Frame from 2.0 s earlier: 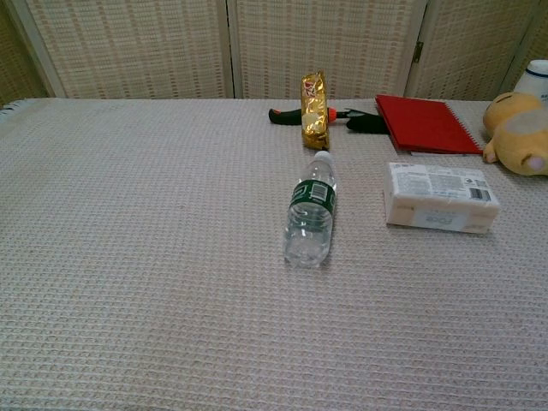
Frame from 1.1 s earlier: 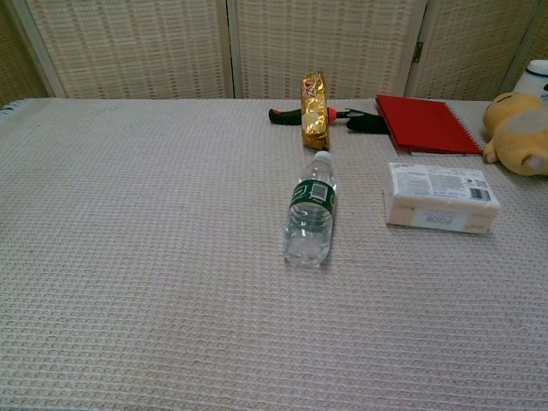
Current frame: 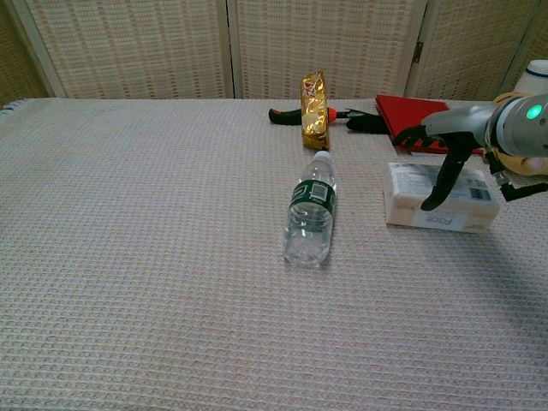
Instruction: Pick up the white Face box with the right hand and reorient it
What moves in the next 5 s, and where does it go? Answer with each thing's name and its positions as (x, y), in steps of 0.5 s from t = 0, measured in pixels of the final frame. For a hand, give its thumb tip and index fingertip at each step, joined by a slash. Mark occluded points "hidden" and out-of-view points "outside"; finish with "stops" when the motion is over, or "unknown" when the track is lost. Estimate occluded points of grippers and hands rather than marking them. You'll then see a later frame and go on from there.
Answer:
white Face tissue box: (440, 197) (440, 197) (441, 197) (442, 198) (415, 167) (426, 145) (409, 169) (411, 180) (417, 183) stops
right robot hand: (424, 208)/(394, 144) (421, 217)/(391, 156) (415, 217)/(390, 162) (411, 212)/(394, 166) (390, 166)/(385, 123) (423, 130)/(429, 92) (411, 154)/(416, 118) (417, 169)/(420, 128) (428, 179)/(429, 133) (427, 194)/(431, 141) (433, 189)/(419, 123)

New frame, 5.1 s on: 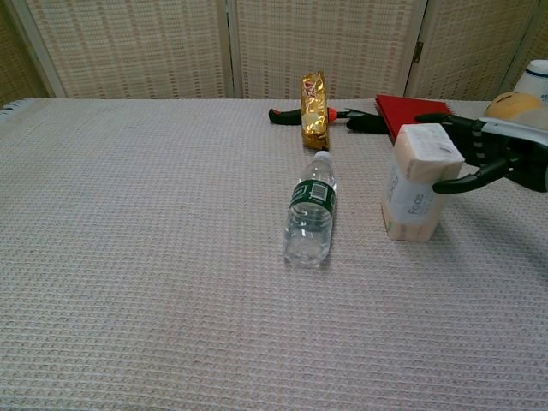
white Face tissue box: (420, 182) (420, 182) (420, 182) (420, 182) (420, 182) (422, 180) (417, 168) (409, 133) (409, 122) (406, 167) (407, 169)
right robot hand: (435, 187)/(416, 118) (440, 150)/(413, 66) (445, 149)/(402, 71) (437, 172)/(387, 107) (436, 175)/(390, 117) (437, 174)/(397, 125) (432, 162)/(401, 116) (434, 127)/(415, 83) (447, 117)/(437, 77) (444, 164)/(430, 121) (441, 172)/(428, 125)

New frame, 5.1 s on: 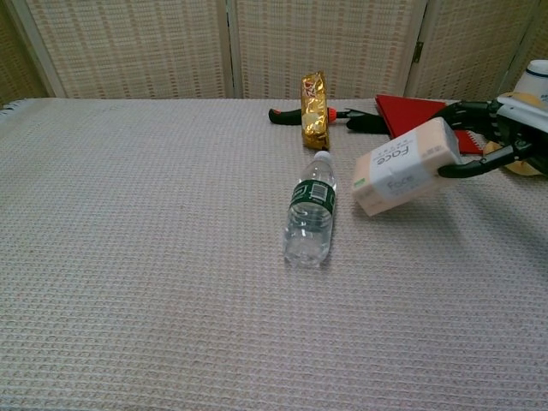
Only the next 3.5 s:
white Face tissue box: (407, 167) (414, 185) (422, 197) (427, 201) (428, 200) (431, 201) stops
right robot hand: (440, 172)/(427, 123) (449, 195)/(434, 147) (460, 215)/(440, 169) (464, 221)/(442, 176) (466, 220)/(443, 175) (469, 221)/(442, 171) (481, 215)/(450, 148) outside

